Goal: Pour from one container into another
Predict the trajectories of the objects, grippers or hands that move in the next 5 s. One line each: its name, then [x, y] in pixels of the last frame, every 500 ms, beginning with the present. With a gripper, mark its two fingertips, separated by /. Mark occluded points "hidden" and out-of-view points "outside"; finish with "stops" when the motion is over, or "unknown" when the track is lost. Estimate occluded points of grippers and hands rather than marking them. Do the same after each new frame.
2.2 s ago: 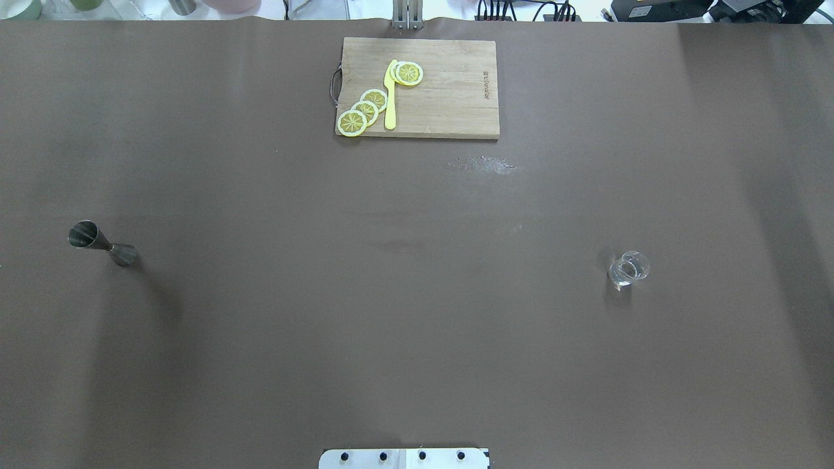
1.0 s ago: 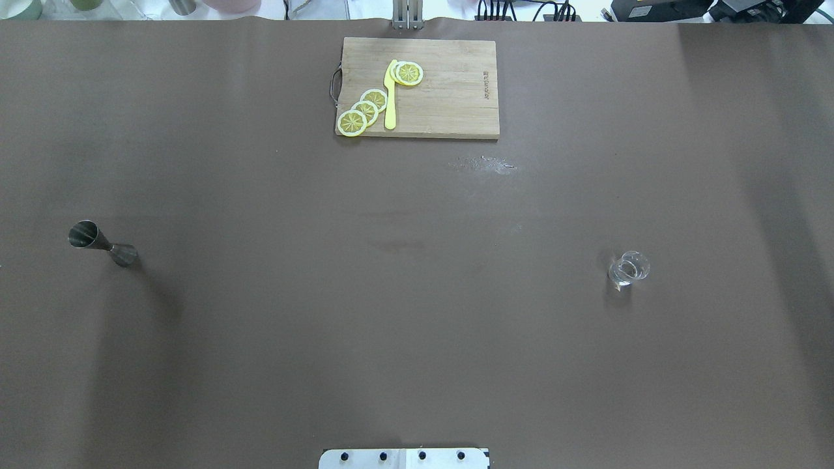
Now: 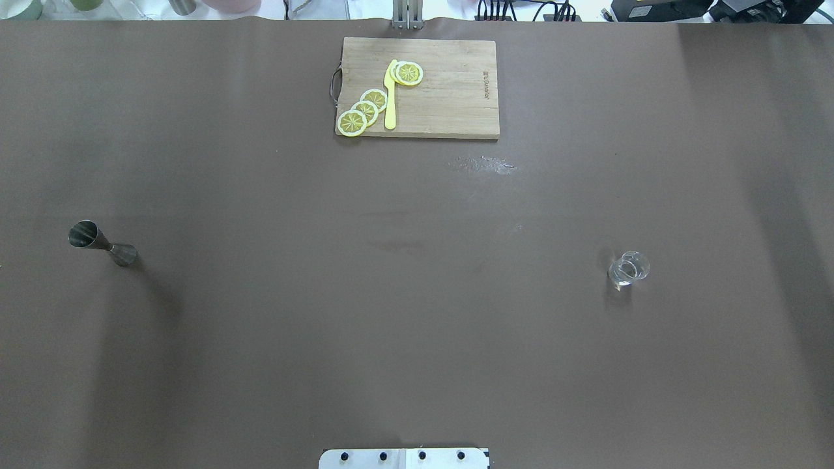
robot's right gripper: outside outside outside outside outside outside outside outside outside outside [812, 146]/outside

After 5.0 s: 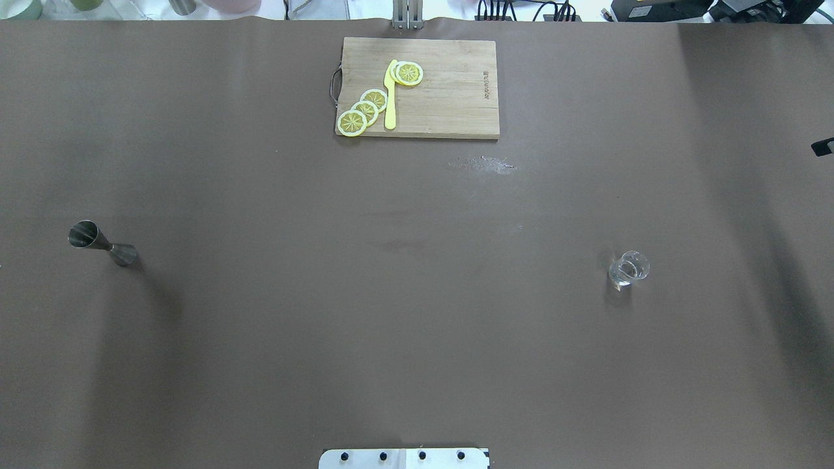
robot's right gripper: [815, 146]/outside [789, 165]/[807, 133] [799, 194]/[807, 153] [804, 209]/[809, 165] [799, 212]/[802, 165] [800, 217]/[798, 168] [798, 220]/[793, 170] [780, 232]/[771, 180] [735, 232]/[723, 181] [684, 252]/[671, 204] [671, 273]/[655, 227]

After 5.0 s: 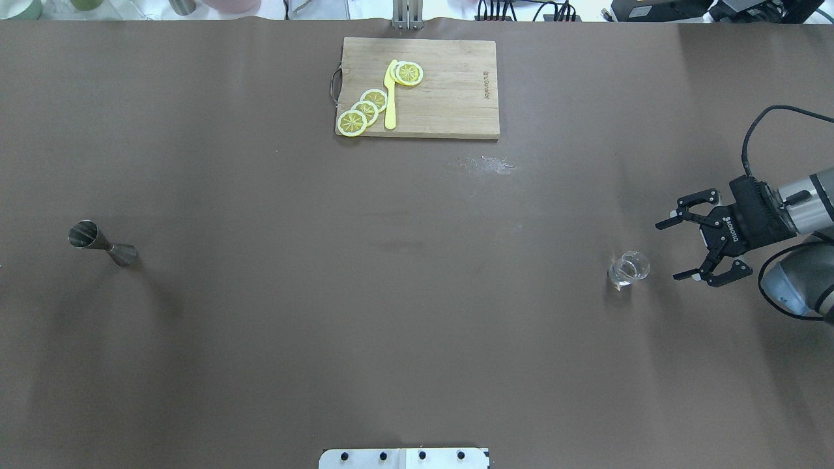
small clear glass cup: [628, 270] [628, 270] [628, 270] [628, 270] [628, 270] [628, 270] [628, 270] [629, 270] [630, 271] [632, 270] [642, 250]
robot's left gripper: outside outside outside outside outside outside outside outside outside/[10, 304] outside/[20, 303] [1, 299]/[51, 299]
robot's right gripper: [672, 272]/[656, 225] [666, 282]/[650, 236] [657, 282]/[641, 236] [641, 280]/[627, 235] [637, 285]/[622, 240] [634, 288]/[619, 243] [631, 289]/[618, 249] [629, 288]/[617, 253] [626, 285]/[617, 258] [627, 282]/[619, 258] [636, 263]/[629, 239]

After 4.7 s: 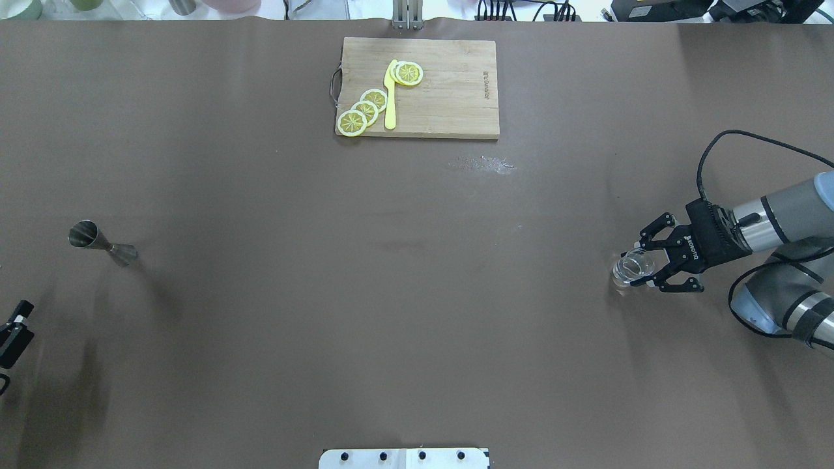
small clear glass cup: [633, 268] [648, 240] [657, 209] [663, 177] [663, 163] [663, 151] [655, 138] [649, 128] stops
robot's left gripper: outside/[29, 302] [8, 296]/[59, 295] [30, 292]/[83, 291] [33, 287]/[86, 283] [53, 277]/[103, 271] [54, 262]/[104, 253] [71, 258]/[119, 248] [66, 247]/[113, 236] [80, 242]/[120, 231] [94, 238]/[114, 232] [113, 231]/[125, 228]
robot's right gripper: [630, 278]/[622, 254] [641, 253]/[635, 228] [651, 226]/[646, 201] [656, 192]/[652, 166] [656, 177]/[650, 151] [655, 169]/[648, 141] [646, 158]/[639, 129] [639, 150]/[632, 119] stops

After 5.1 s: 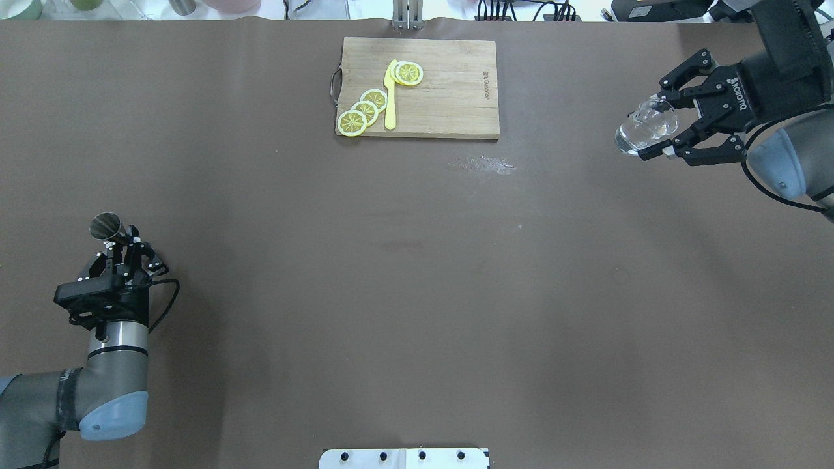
small clear glass cup: [646, 128] [643, 126] [639, 124] [635, 122] [629, 120] [618, 115] [607, 111] [596, 109] [585, 107] [565, 114] [542, 115]
steel double-cone jigger: [121, 237] [202, 218] [286, 168] [361, 130] [407, 122] [427, 133] [435, 142] [432, 150] [429, 158] [445, 175] [479, 184]
robot's left gripper: [122, 229]/[133, 227] [198, 213]/[210, 213] [291, 174]/[302, 177] [356, 124]/[367, 128] [397, 120]/[407, 125] [423, 136]/[433, 142] [424, 153]/[434, 159] [416, 160]/[425, 165] [414, 163]/[423, 169] [437, 178]/[446, 184] [472, 184]/[481, 191]
robot's right gripper: [637, 152]/[629, 120] [633, 151]/[625, 119] [629, 150]/[621, 118] [627, 149]/[619, 118] [622, 149]/[615, 119] [612, 144]/[605, 114] [600, 132]/[595, 102] [594, 130]/[589, 100] [583, 131]/[578, 102] [559, 138]/[555, 110] [536, 136]/[533, 109]

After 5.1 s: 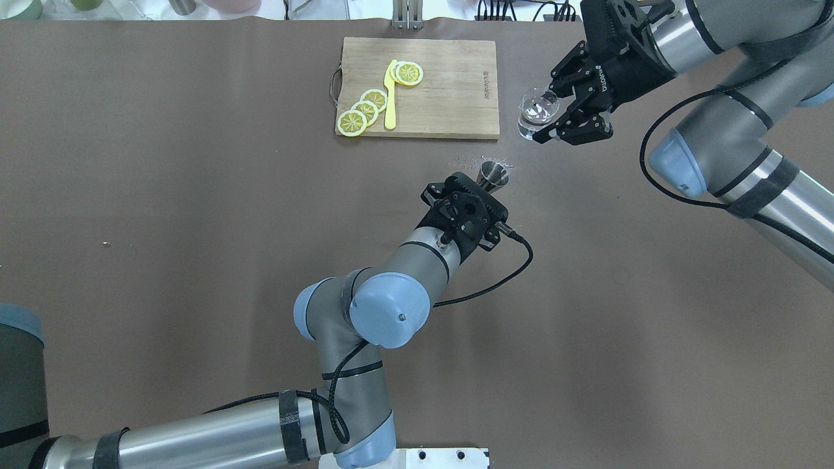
small clear glass cup: [538, 115] [544, 121] [551, 133] [550, 148] [548, 162] [547, 169] [552, 163] [550, 163] [545, 167] [543, 164] [538, 163]
steel double-cone jigger: [486, 185] [489, 199] stops
robot's right gripper: [535, 136]/[531, 109] [543, 143]/[538, 114] [544, 155]/[538, 127] [542, 170]/[535, 140] [546, 185]/[539, 155] [545, 192]/[537, 162] [552, 187]/[545, 157] [557, 185]/[549, 154] [551, 189]/[542, 159] stops

